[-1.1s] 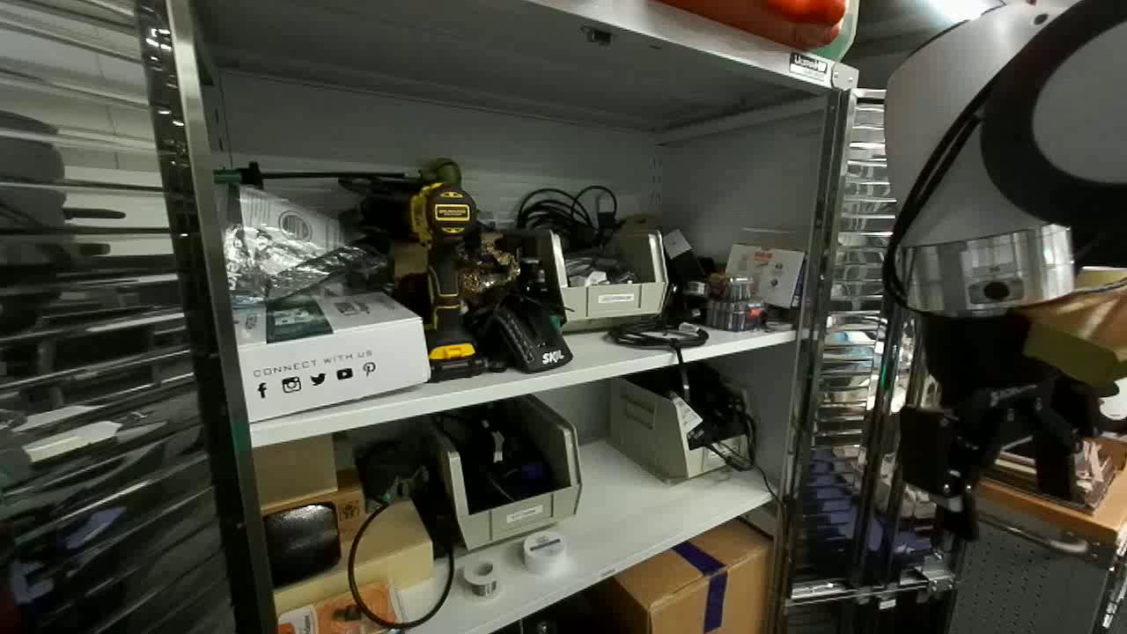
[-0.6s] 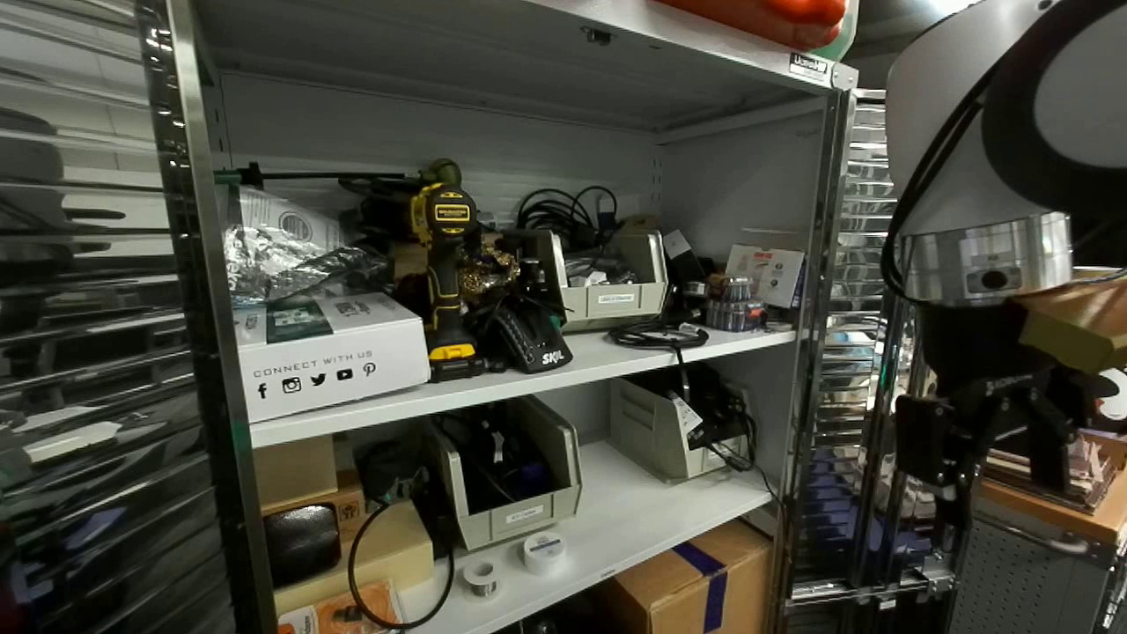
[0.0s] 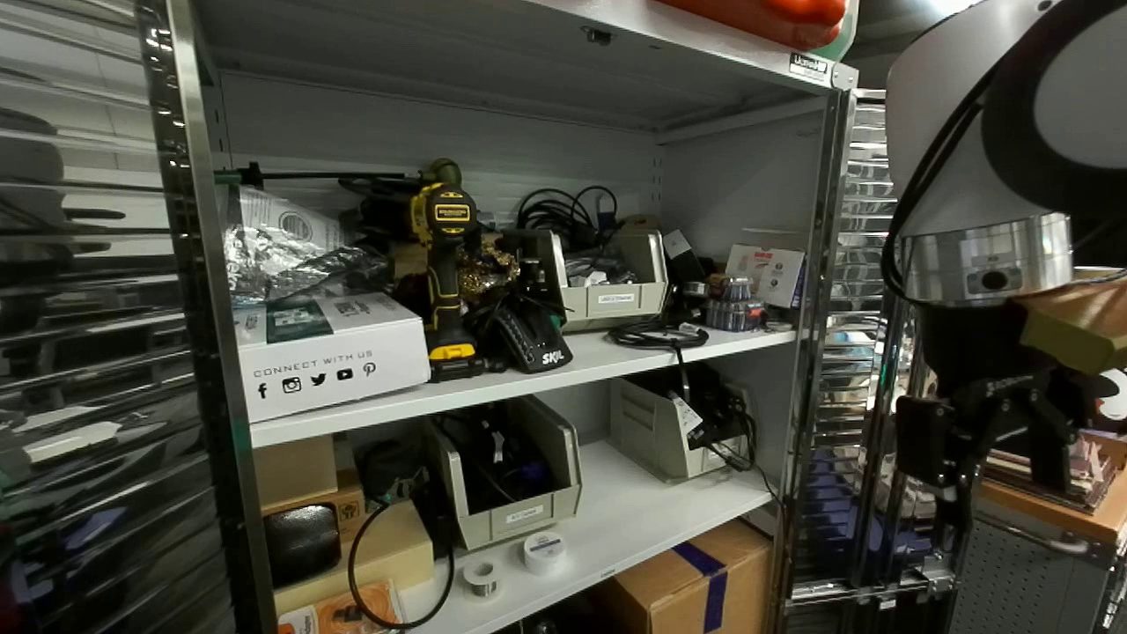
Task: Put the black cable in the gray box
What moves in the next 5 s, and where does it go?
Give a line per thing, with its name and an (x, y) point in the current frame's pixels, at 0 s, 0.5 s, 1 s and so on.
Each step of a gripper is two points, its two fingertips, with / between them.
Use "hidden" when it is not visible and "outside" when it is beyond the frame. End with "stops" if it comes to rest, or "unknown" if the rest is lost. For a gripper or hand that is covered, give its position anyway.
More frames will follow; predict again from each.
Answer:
black coiled cable: (660, 338) (660, 338) (660, 338) (660, 338) (660, 338) (660, 338) (660, 338) (660, 338) (659, 340) (661, 336) (671, 305)
gripper: (1044, 483)/(957, 520) (1019, 487)/(925, 513) (920, 451)/(832, 454) (853, 399)/(776, 393) (775, 358)/(711, 347) (737, 342)/(680, 328) (721, 347)/(667, 333) (704, 351)/(664, 342) (694, 351)/(681, 348) (700, 350)/(690, 348) (721, 322)/(710, 320)

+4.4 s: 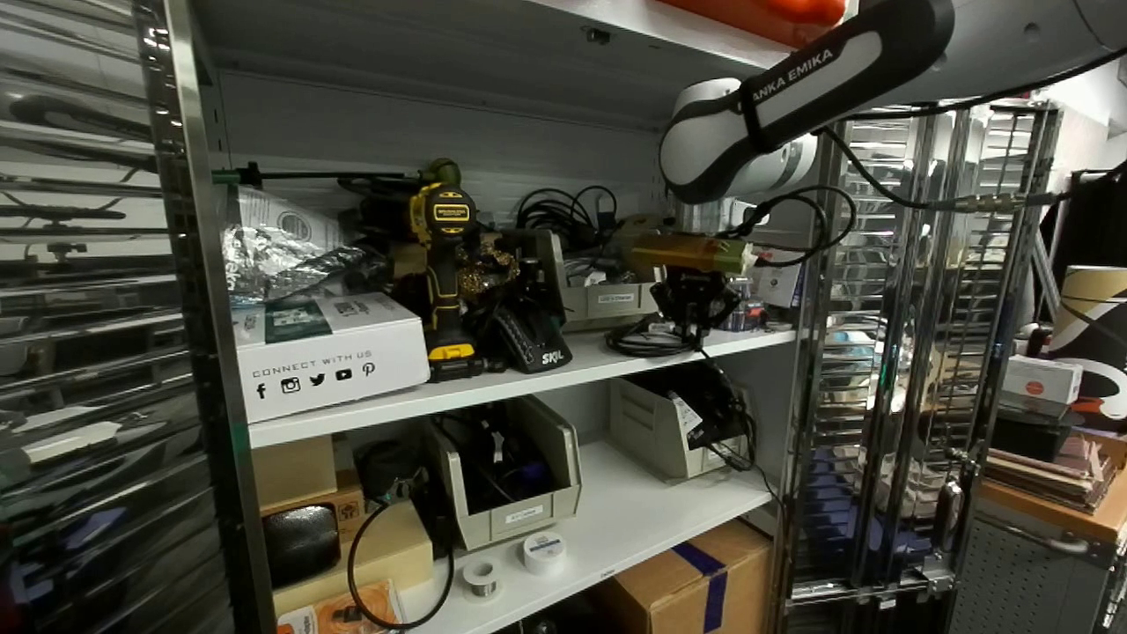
black coiled cable: (659, 342) (669, 311) (675, 282) (651, 255) (627, 229) (609, 233) (602, 259) stops
gripper: (698, 351)/(688, 349) (717, 330)/(706, 328) (720, 285)/(711, 282) (704, 265)/(696, 260) (662, 241)/(656, 236) (643, 245)/(638, 240) (625, 262)/(619, 257) (633, 268)/(618, 254) (646, 262)/(611, 229) (697, 282)/(646, 254) (808, 318)/(728, 304)

